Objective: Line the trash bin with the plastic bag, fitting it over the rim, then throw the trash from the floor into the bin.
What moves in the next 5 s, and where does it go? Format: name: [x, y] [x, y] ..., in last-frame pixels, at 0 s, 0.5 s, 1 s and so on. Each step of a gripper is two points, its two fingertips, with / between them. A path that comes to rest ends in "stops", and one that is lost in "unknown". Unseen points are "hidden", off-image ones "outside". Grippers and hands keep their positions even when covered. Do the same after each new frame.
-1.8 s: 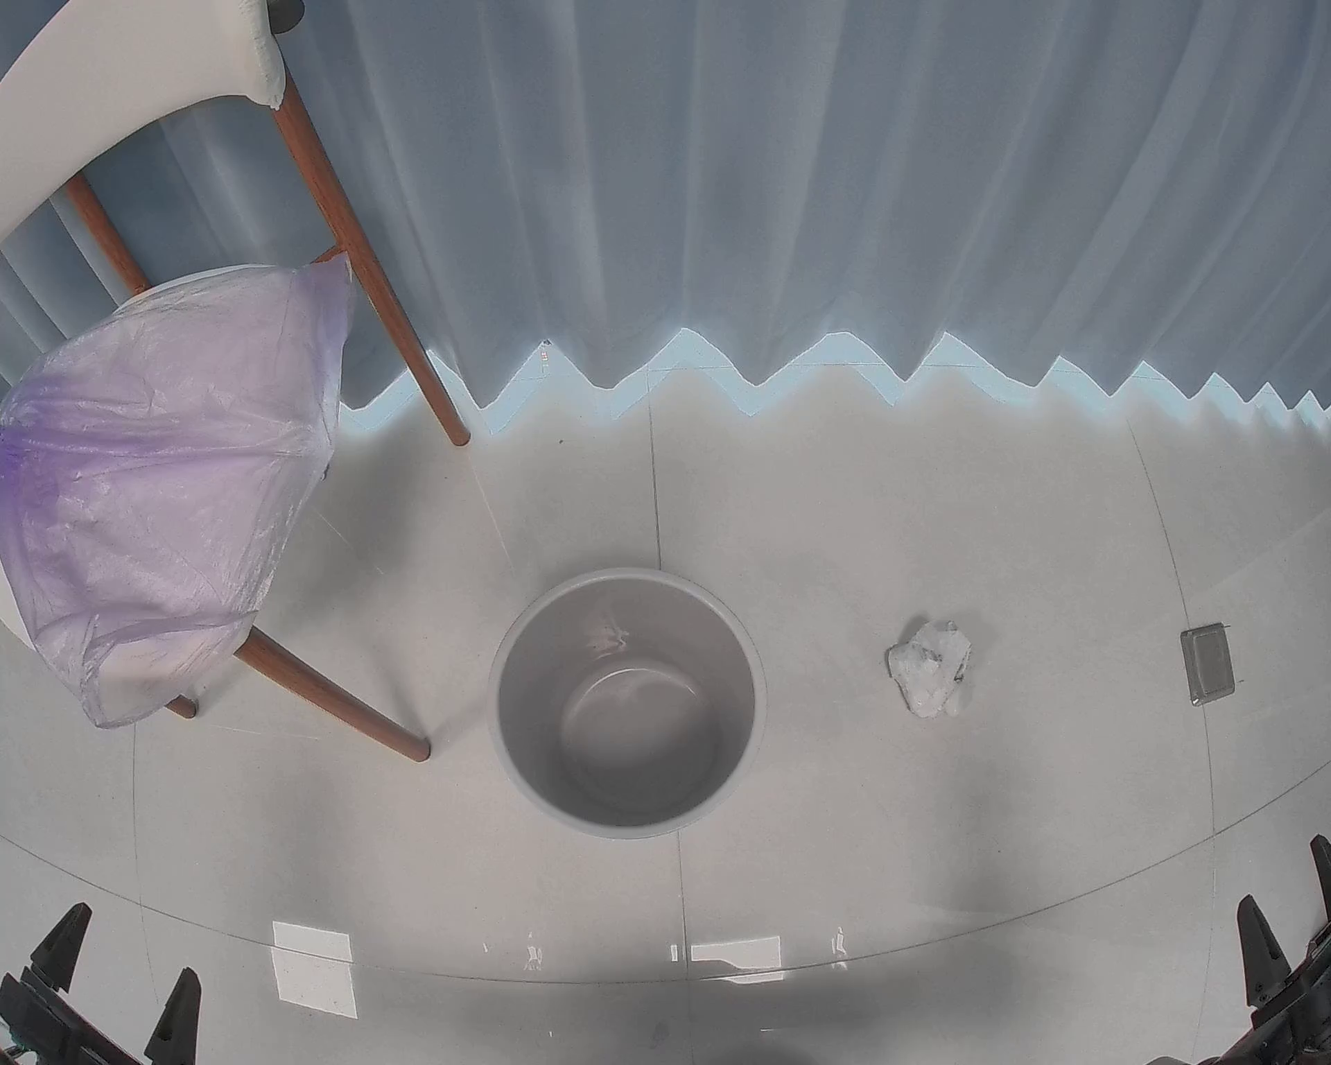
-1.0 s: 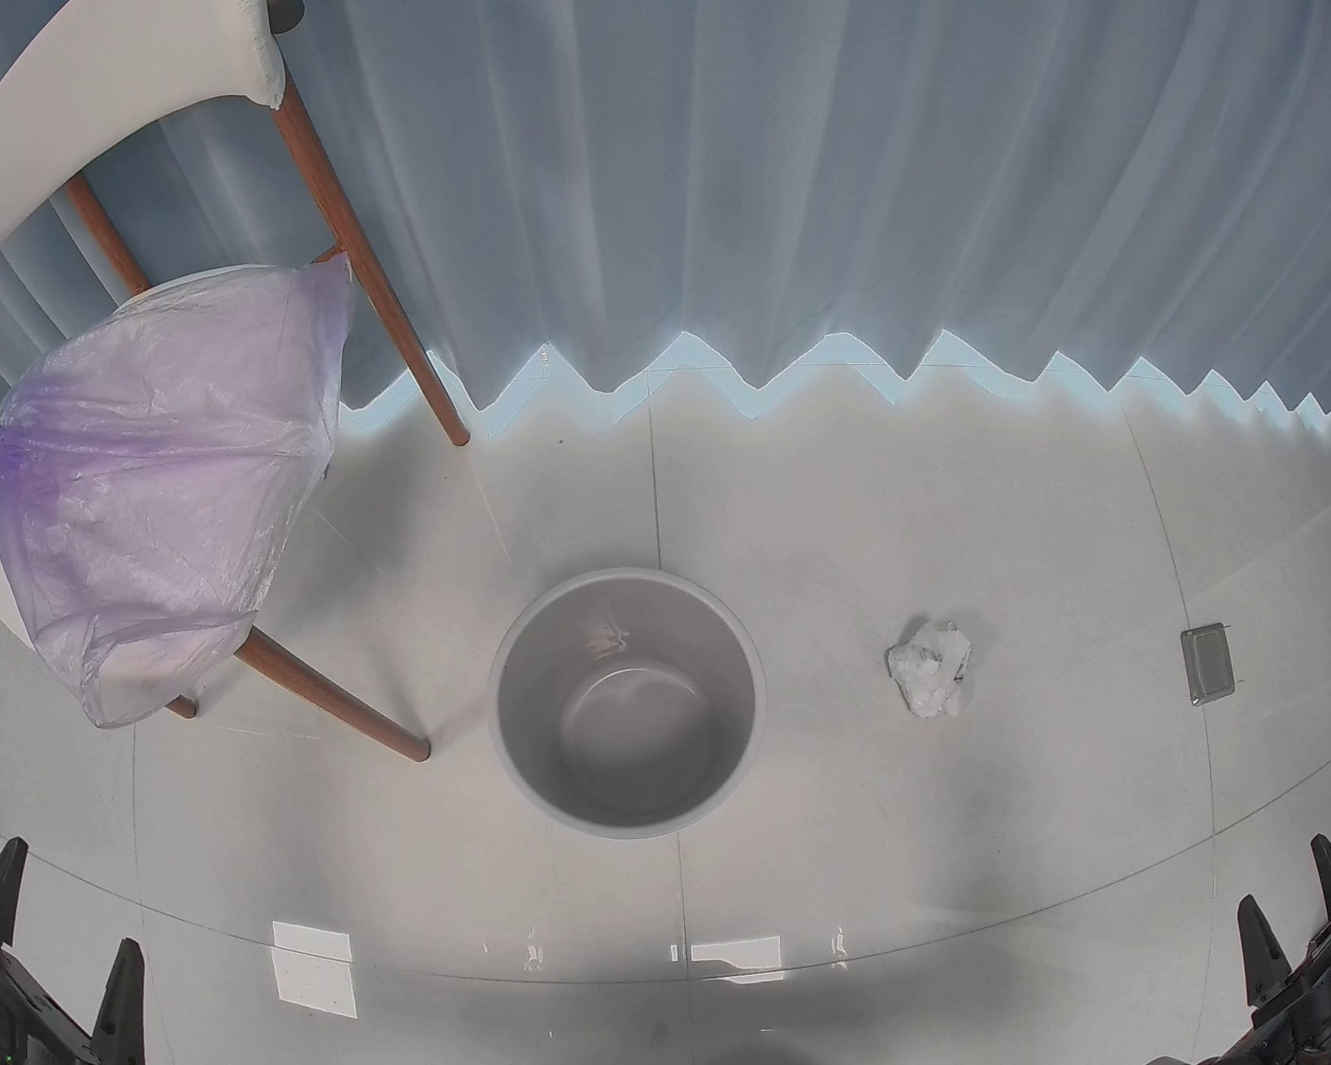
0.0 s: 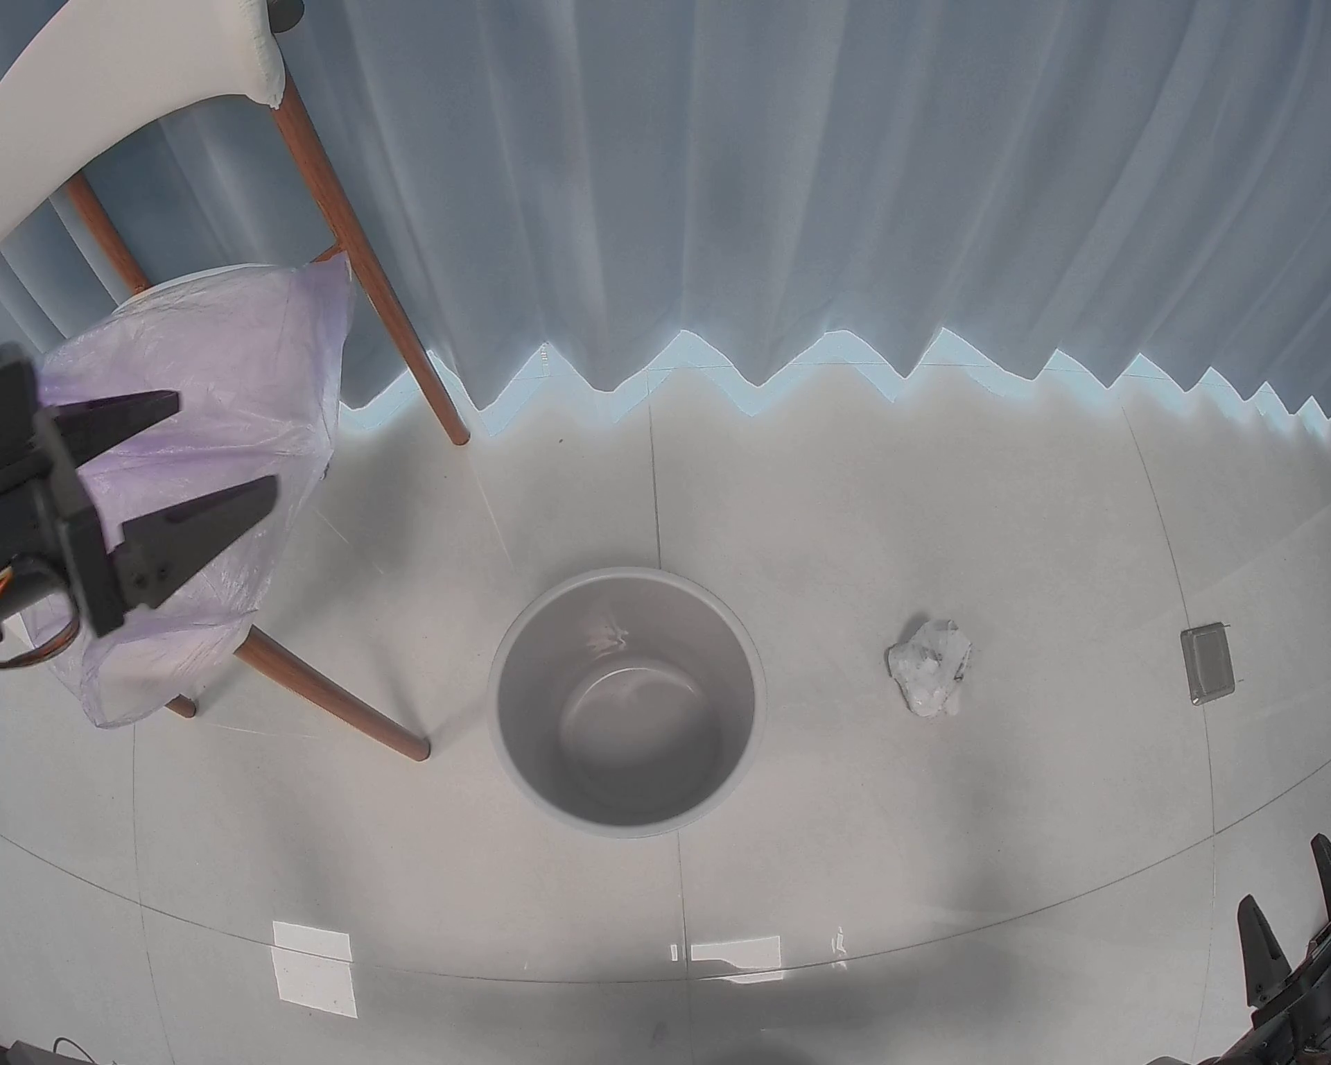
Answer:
purple plastic bag: [166, 474] [166, 474] [166, 474] [166, 474] [164, 478] [147, 498] [155, 518] [225, 553] [380, 628] [499, 669] [607, 647]
robot's left gripper: [180, 393]/[270, 478] [285, 369]/[406, 461] [263, 401]/[358, 500] [248, 372]/[340, 460] [263, 404]/[298, 436] [235, 453]/[240, 456] [202, 496]/[207, 496] [258, 584]/[261, 583] [388, 810]/[389, 814] [471, 927]/[472, 936] [615, 815]/[619, 823]

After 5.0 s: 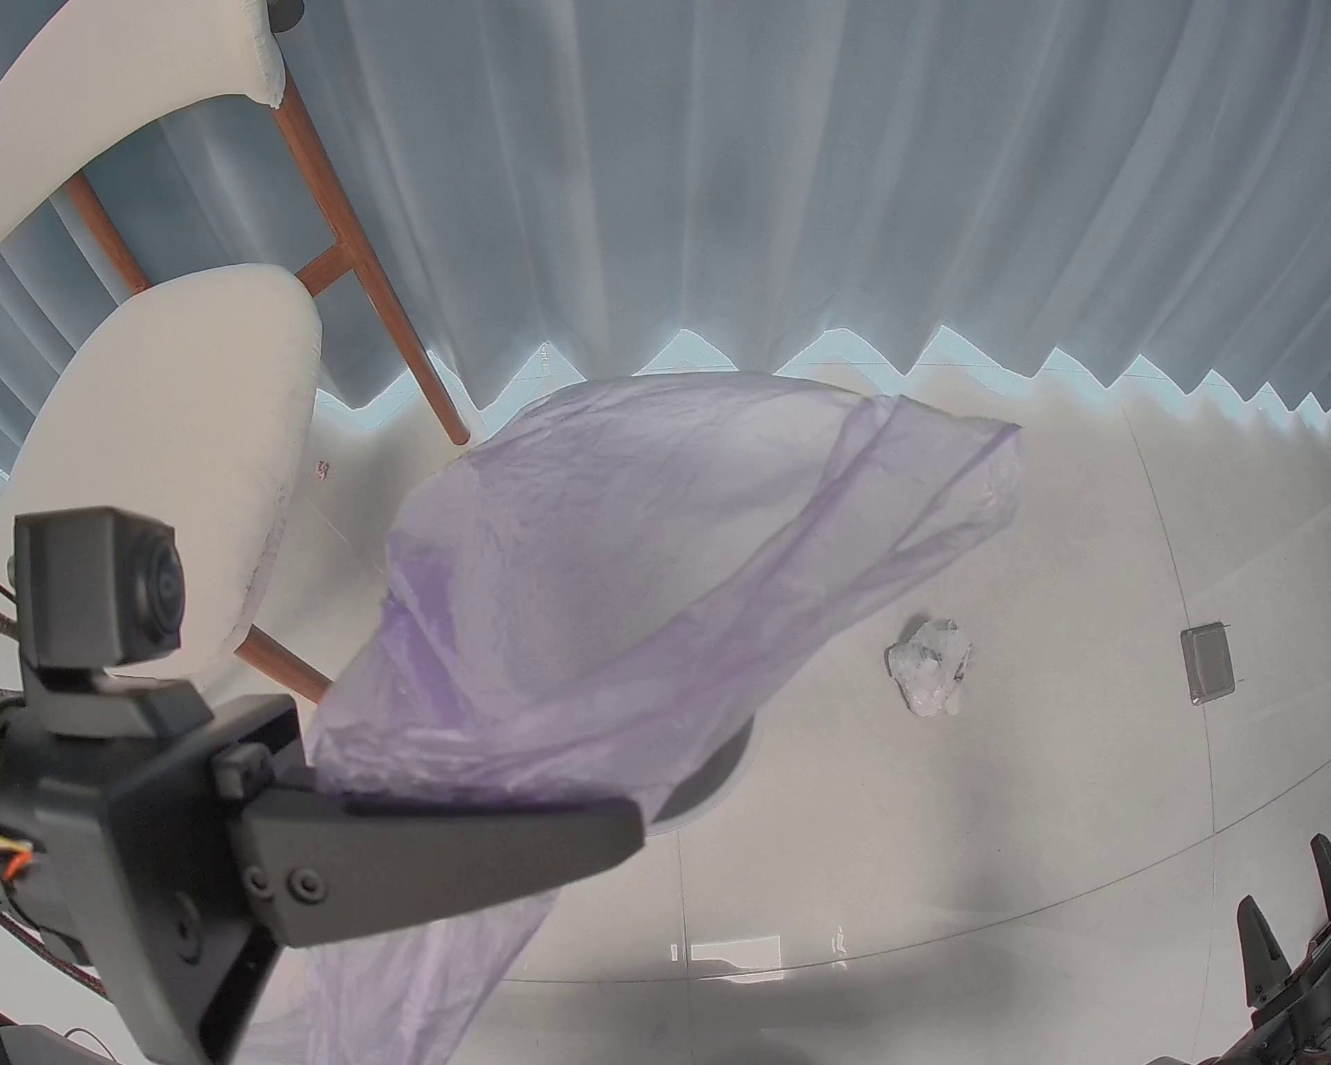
purple plastic bag: [607, 647] [573, 665] [564, 689] [586, 709] [594, 706] [600, 722] [612, 748] stops
robot's left gripper: [615, 815]/[619, 823] [535, 609]/[540, 612] [548, 477]/[553, 480] [586, 618]/[591, 620] [632, 569]/[637, 571] [640, 636]/[645, 638] [641, 701]/[646, 704] [619, 734]/[623, 739] [602, 741]/[606, 746] stops
robot's right gripper: [1242, 908]/[1309, 848] [1242, 908]/[1309, 848] [1242, 908]/[1309, 848] [1242, 908]/[1309, 848] [1242, 907]/[1309, 848] [1242, 908]/[1309, 848] [1239, 910]/[1308, 848] [1265, 878]/[1305, 811] [1090, 873]/[1136, 841] [880, 816]/[965, 795] [792, 739]/[881, 731]

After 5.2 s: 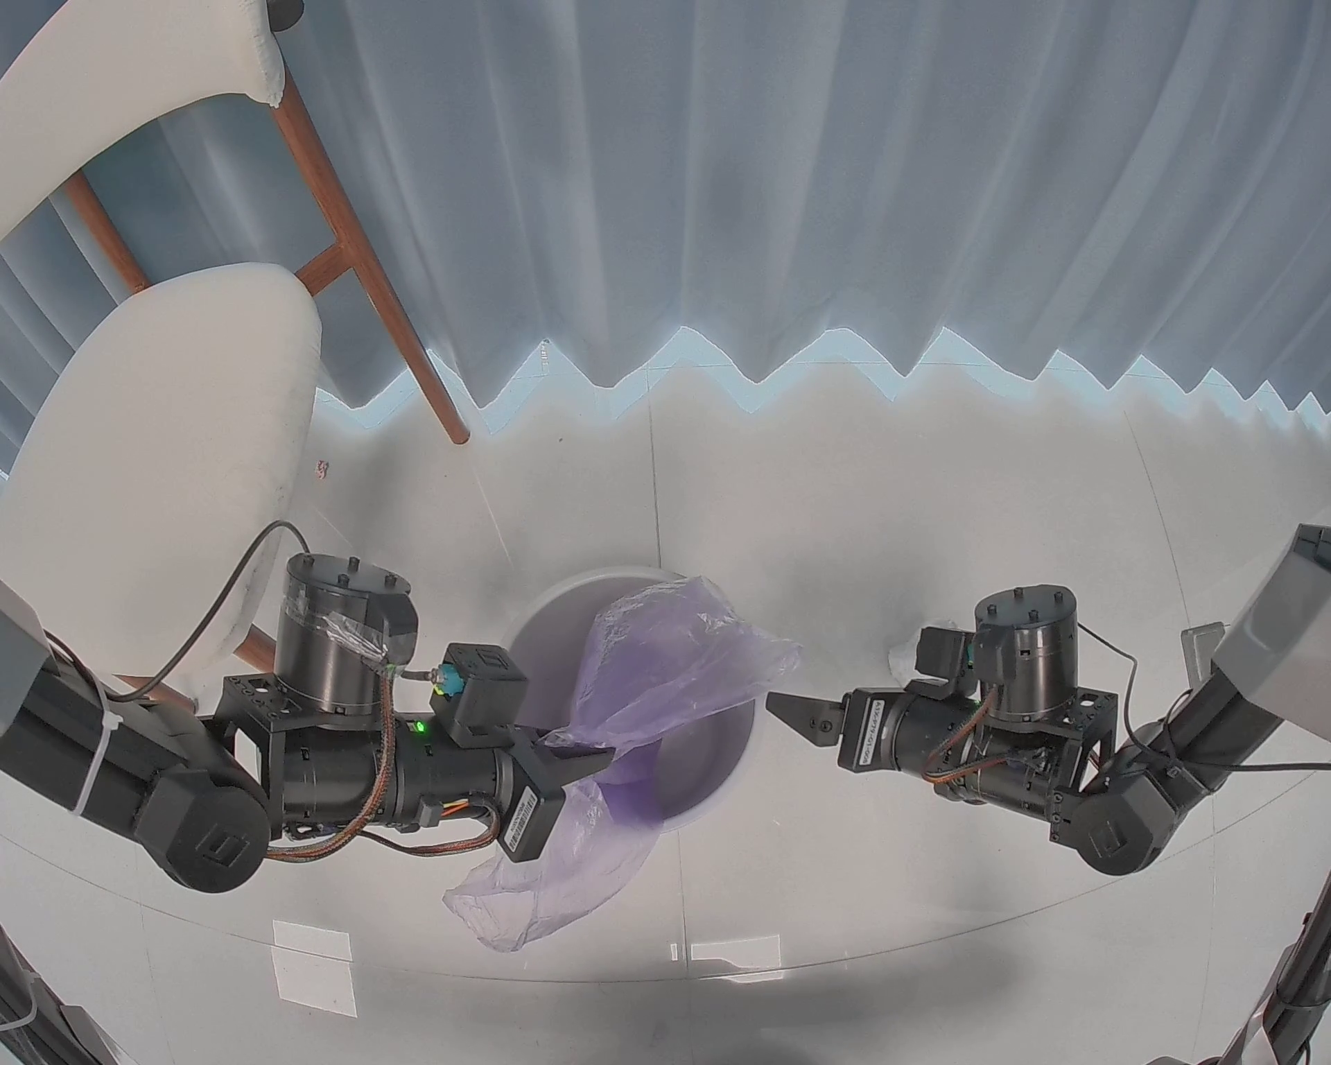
purple plastic bag: [622, 753] [620, 749] [619, 745] [618, 743] [633, 736] [649, 731] [645, 735] [636, 738] [615, 670] [600, 595] [597, 628]
robot's left gripper: [604, 744]/[609, 749] [604, 751]/[608, 755] [604, 751]/[609, 756] [605, 752]/[609, 756] [614, 752]/[632, 773] [523, 728]/[612, 818] [482, 740]/[543, 793] [554, 723]/[559, 725] [510, 578]/[514, 577] [481, 539]/[486, 537] [458, 581]/[463, 579]
robot's right gripper: [772, 707]/[861, 705] [751, 669]/[840, 674] [695, 649]/[784, 656] [719, 659]/[731, 659] [778, 620]/[783, 620] [852, 614]/[857, 614] [855, 611]/[860, 611] [846, 593]/[851, 593] [831, 514]/[835, 515] [794, 429]/[799, 430] [770, 499]/[776, 500]

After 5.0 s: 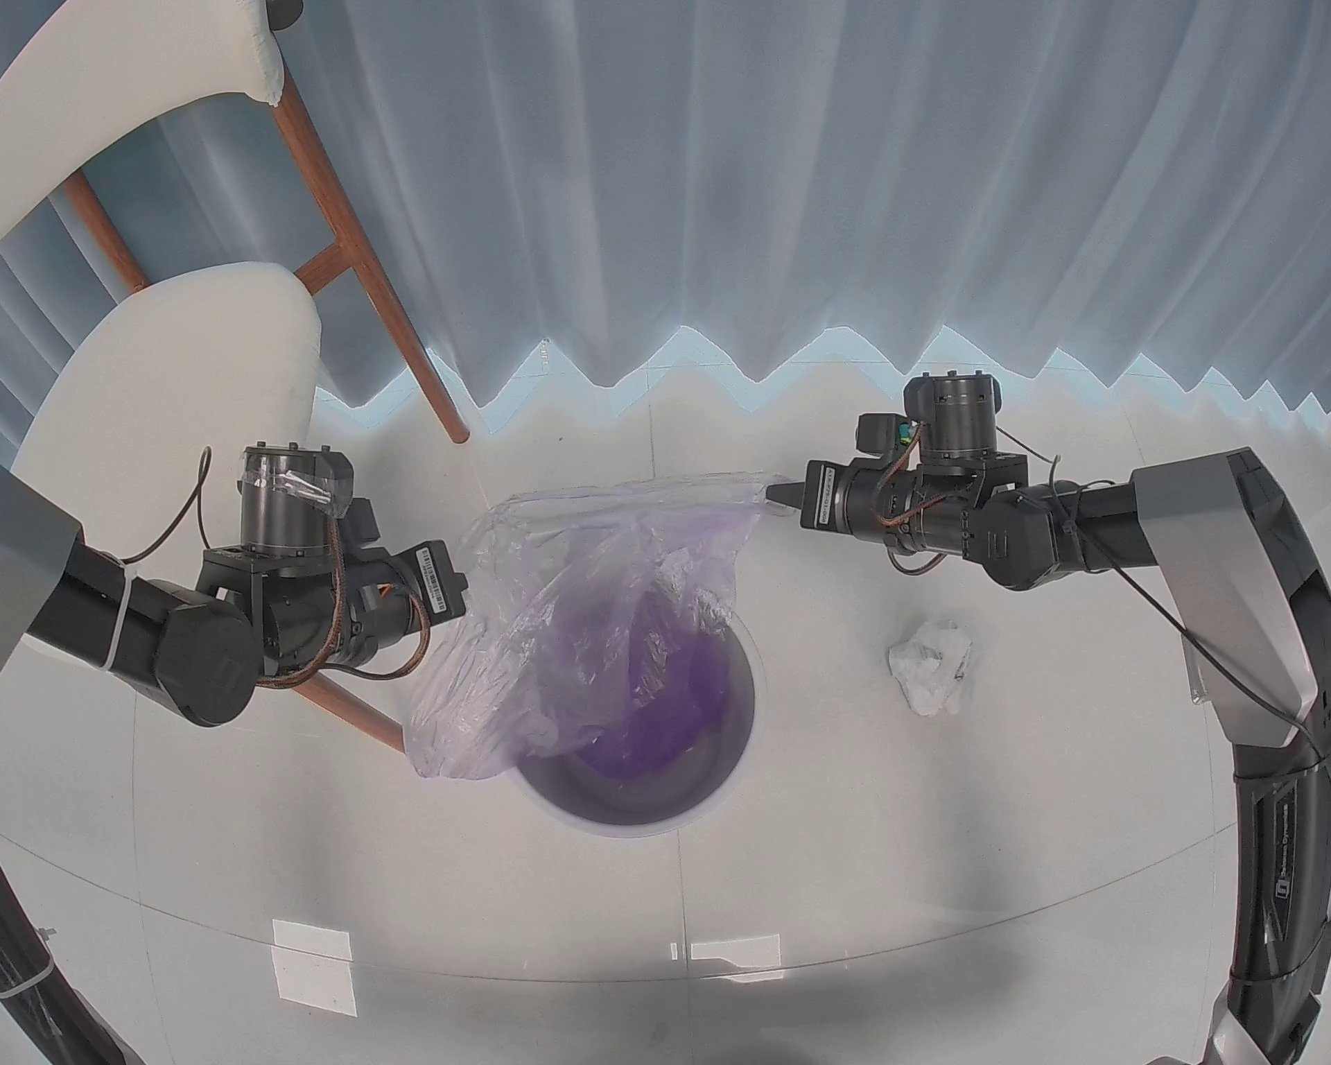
purple plastic bag: [597, 628] [599, 628] [599, 624] [597, 624] [603, 609] [628, 595] [634, 582] [634, 623] [633, 663] [633, 691] [631, 677]
robot's left gripper: [458, 581]/[463, 579] [488, 592]/[493, 590] [487, 592]/[492, 591] [489, 593]/[494, 592] [466, 590]/[471, 589] [414, 638]/[419, 636] [424, 647]/[428, 645] [432, 694]/[437, 692] [419, 733]/[424, 732] [417, 727]/[426, 727] [369, 708]/[469, 713]
robot's right gripper: [770, 499]/[776, 500] [721, 509]/[795, 551] [607, 566]/[700, 598] [577, 556]/[673, 587] [670, 606]/[676, 608] [821, 544]/[826, 546] [802, 528]/[807, 530] [799, 598]/[804, 599] [816, 650]/[821, 650] [829, 658]/[836, 658] [788, 618]/[864, 631]

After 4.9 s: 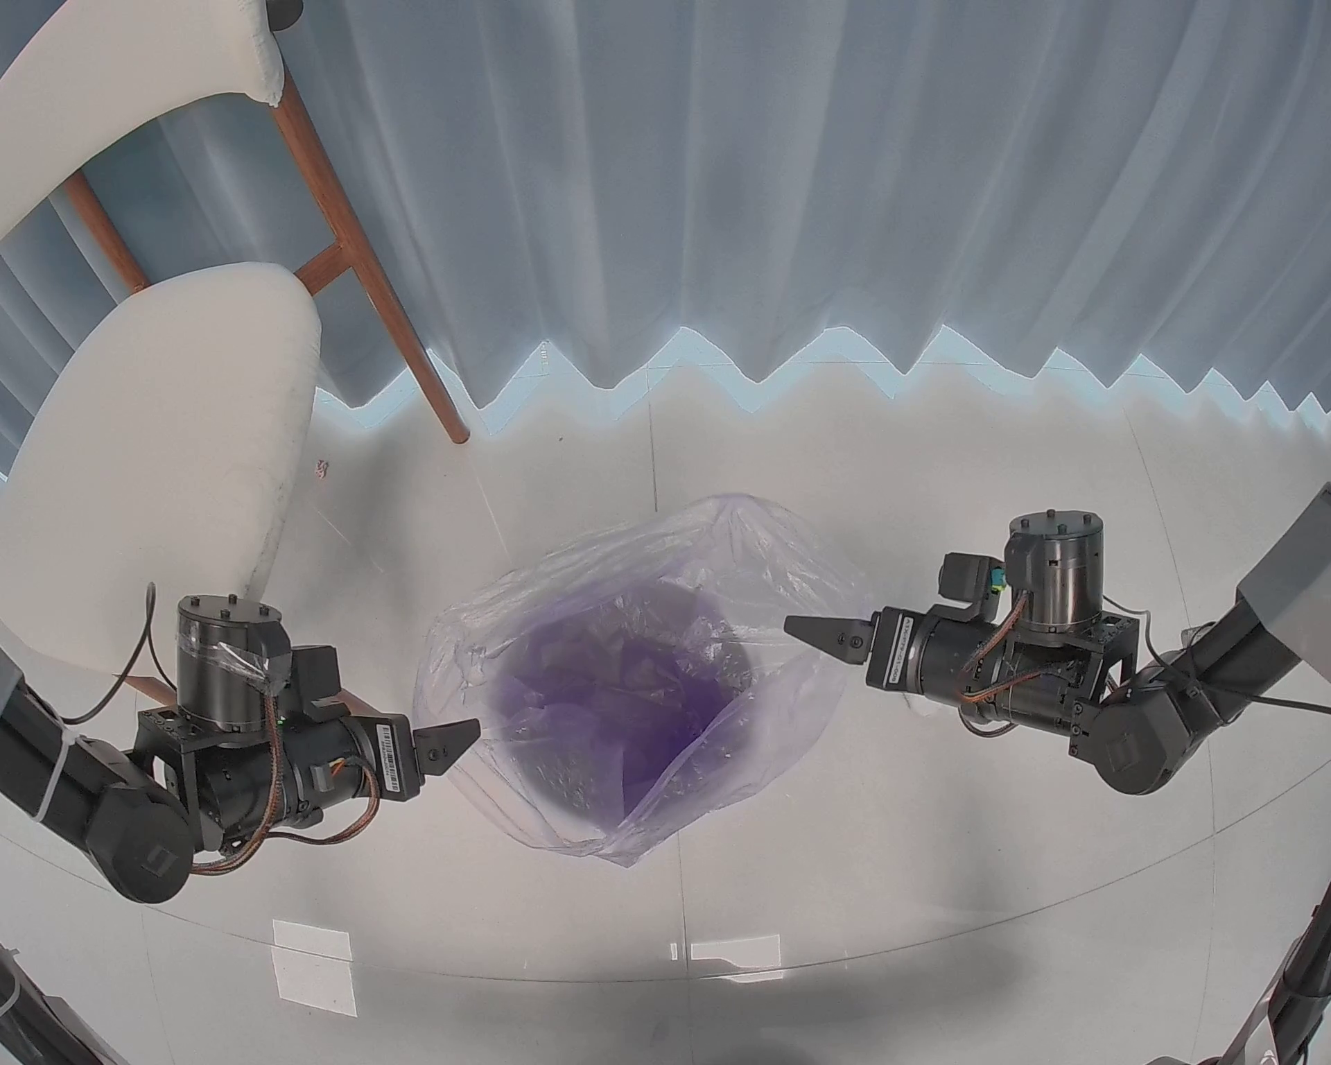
purple plastic bag: [634, 678] [620, 672] [611, 663] [611, 663] [616, 652] [618, 649] [618, 651] [619, 651] [620, 651] [618, 657] [616, 664]
robot's left gripper: [372, 718]/[473, 723] [375, 622]/[473, 616] [416, 567]/[507, 557] [456, 560]/[520, 553] [468, 554]/[472, 554] [457, 539]/[464, 537] [436, 549]/[521, 530] [467, 563]/[527, 551] [481, 563]/[485, 562] [461, 540]/[483, 531] [452, 556]/[528, 552]
robot's right gripper: [789, 633]/[865, 644] [770, 548]/[847, 565] [757, 536]/[833, 554] [753, 533]/[807, 553] [770, 528]/[774, 530] [761, 520]/[765, 522] [763, 543]/[768, 545] [763, 536]/[767, 538] [763, 529]/[767, 531] [761, 532]/[765, 534] [759, 543]/[763, 544]

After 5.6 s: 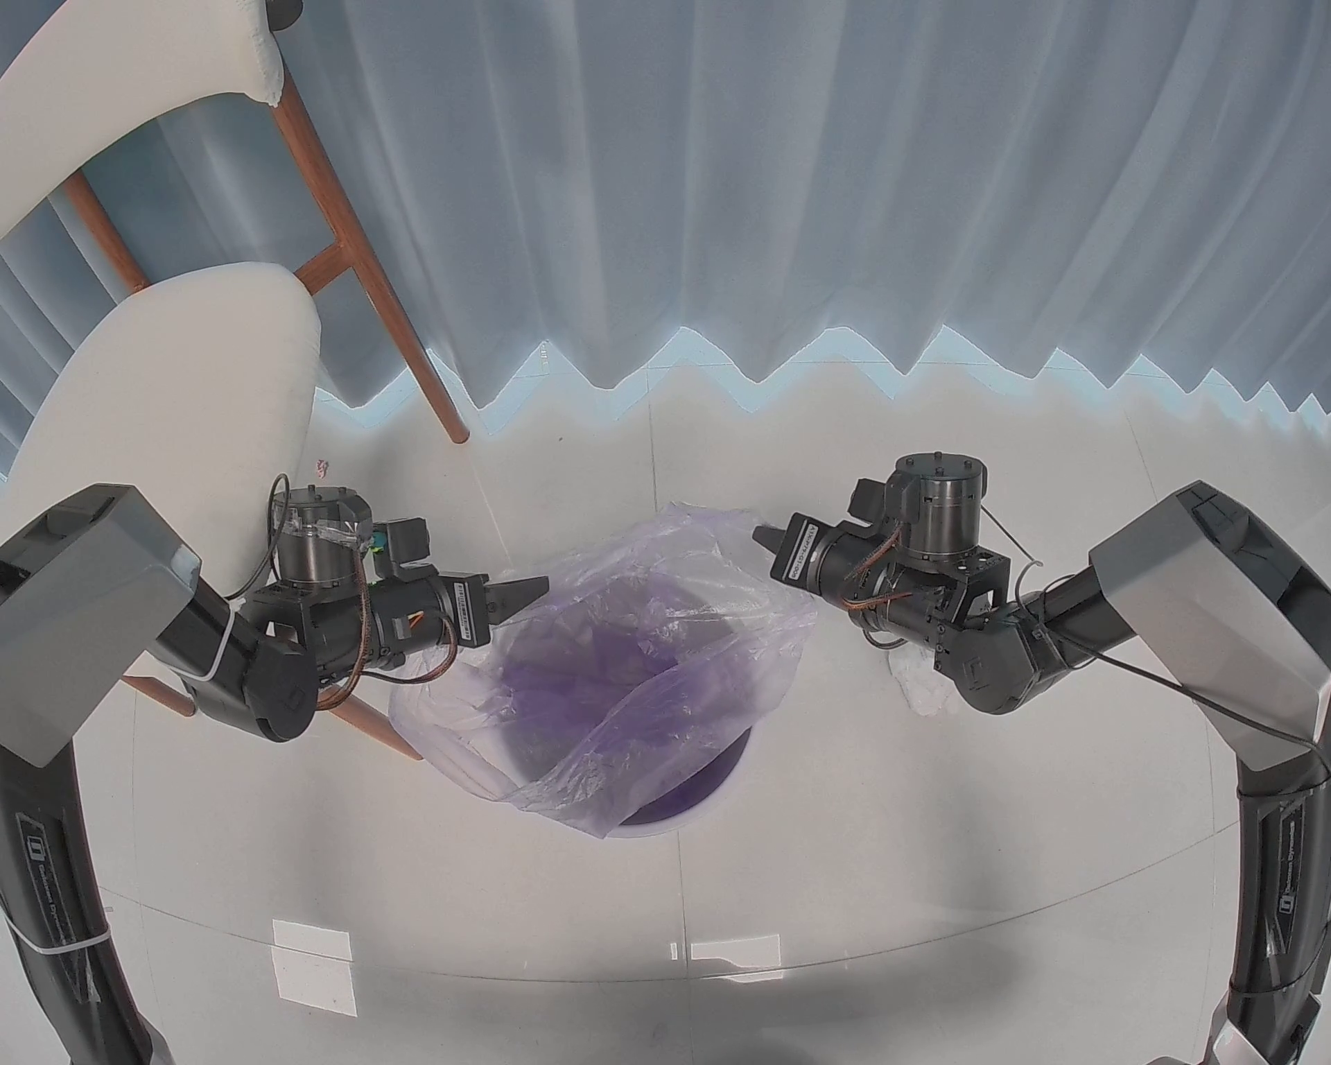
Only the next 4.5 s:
purple plastic bag: [613, 672] [621, 660] [626, 634] [617, 652] [615, 666] [615, 672] stops
robot's left gripper: [486, 573]/[541, 578] [485, 567]/[488, 567] [479, 539]/[483, 538] [462, 520]/[543, 508] [479, 574]/[560, 614] [509, 578]/[517, 582] [508, 564]/[512, 565] [502, 599]/[506, 600] [497, 620]/[500, 621] [486, 613]/[490, 614]
robot's right gripper: [757, 540]/[761, 541] [772, 526]/[776, 527] [771, 495]/[775, 497] [766, 527]/[770, 528] [757, 534]/[761, 535] [760, 530]/[765, 532] [762, 498]/[766, 500] [752, 549]/[756, 550] [743, 580]/[747, 581] [729, 581]/[776, 598]

